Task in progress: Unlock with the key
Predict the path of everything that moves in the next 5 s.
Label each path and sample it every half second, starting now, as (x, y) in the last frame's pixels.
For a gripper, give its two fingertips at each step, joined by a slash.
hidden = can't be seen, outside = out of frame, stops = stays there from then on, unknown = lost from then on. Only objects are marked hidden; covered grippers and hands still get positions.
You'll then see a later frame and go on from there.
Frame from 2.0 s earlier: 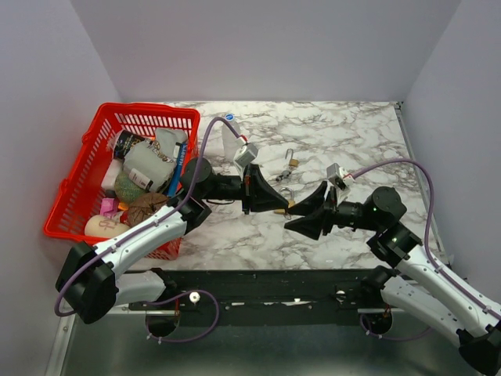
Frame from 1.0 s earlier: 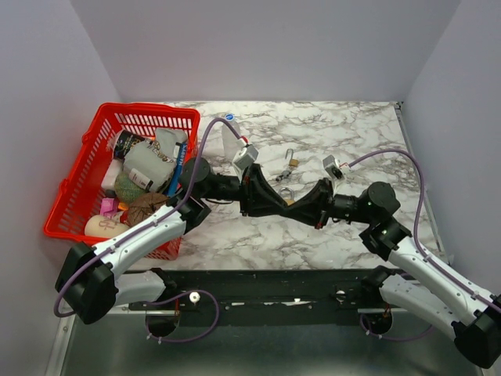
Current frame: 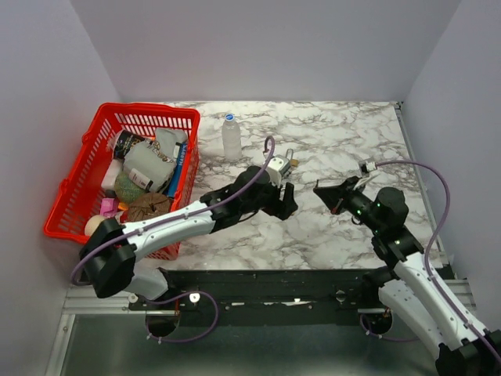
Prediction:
small metal key: (317, 185) (327, 188) (335, 190) (334, 191) (323, 202) (306, 220) (292, 221) (285, 220) stops
robot's left gripper: (279, 195)/(296, 205) (277, 199)/(298, 206) (272, 200)/(293, 208) (274, 201)/(294, 209) (275, 202)/(292, 208) stops
robot's right gripper: (316, 189)/(316, 189) (332, 192)/(332, 192) (334, 194)/(334, 194) (333, 196)/(333, 196) (322, 207)/(322, 207) (305, 227)/(305, 227) (290, 229)/(290, 229) (284, 225)/(284, 225) stops

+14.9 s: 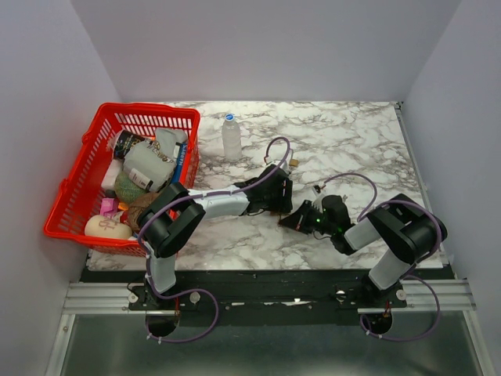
small metal key: (279, 219) (280, 217) (280, 215) (280, 215) (283, 216) (285, 216) hidden hidden hidden (291, 222) (288, 225)
robot's left gripper: (274, 205)/(291, 207) (275, 204)/(292, 207) (275, 204)/(291, 206) (274, 202)/(291, 204) (278, 204)/(295, 205) (283, 207)/(299, 208) (285, 210)/(301, 211) (287, 210)/(304, 210) (286, 209)/(302, 209) (283, 210)/(300, 209) (280, 212)/(297, 211)
robot's right gripper: (281, 221)/(281, 221) (281, 218)/(281, 218) (281, 217)/(281, 217) (282, 214)/(282, 214) (286, 214)/(286, 214) (290, 216)/(290, 216) (294, 217)/(294, 217) (297, 216)/(297, 216) (296, 216)/(296, 216) (293, 217)/(297, 217) (293, 219)/(301, 219)

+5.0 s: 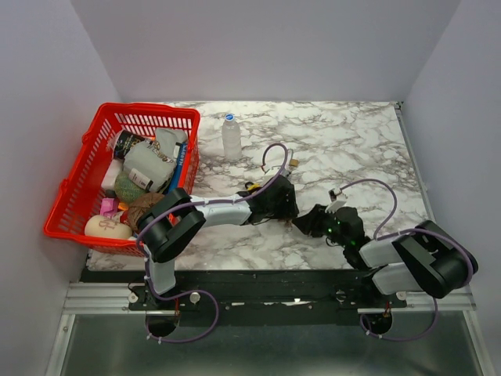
robot's right gripper: (293, 219)/(301, 219) (291, 220)/(296, 220) (289, 222)/(293, 222) (289, 224)/(292, 224) (288, 226)/(291, 226) (287, 225)/(290, 226) (286, 224)/(287, 224) (285, 223)/(285, 223) (285, 222)/(285, 222) (290, 223)/(290, 223) (292, 222)/(292, 222)

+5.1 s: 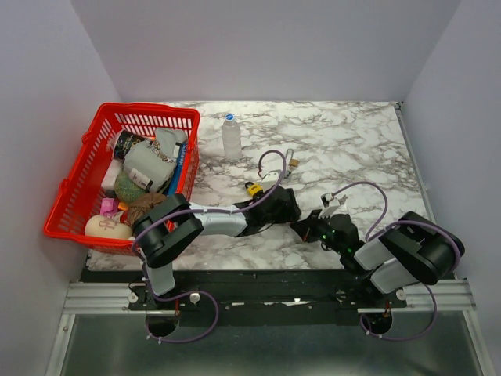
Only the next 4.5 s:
large brass padlock: hidden hidden (289, 199) (289, 200) (290, 198) (290, 196) (294, 197) (288, 212) (290, 223) (280, 232)
small metal key: hidden hidden hidden hidden hidden hidden hidden (279, 235) (279, 245) (265, 250)
robot's left gripper: (283, 214)/(300, 213) (282, 210)/(299, 209) (283, 207)/(299, 208) (282, 208)/(298, 211) (284, 205)/(299, 210) (282, 205)/(298, 210) (284, 205)/(301, 208) (277, 218)/(294, 224) (280, 226)/(291, 237) (270, 232)/(278, 244)
robot's right gripper: (292, 222)/(292, 222) (291, 219)/(291, 219) (291, 217)/(291, 217) (289, 219)/(289, 219) (288, 218)/(288, 218) (287, 218)/(287, 218) (293, 218)/(296, 217) (298, 208)/(310, 204) (298, 193)/(313, 185) (286, 214)/(294, 200)

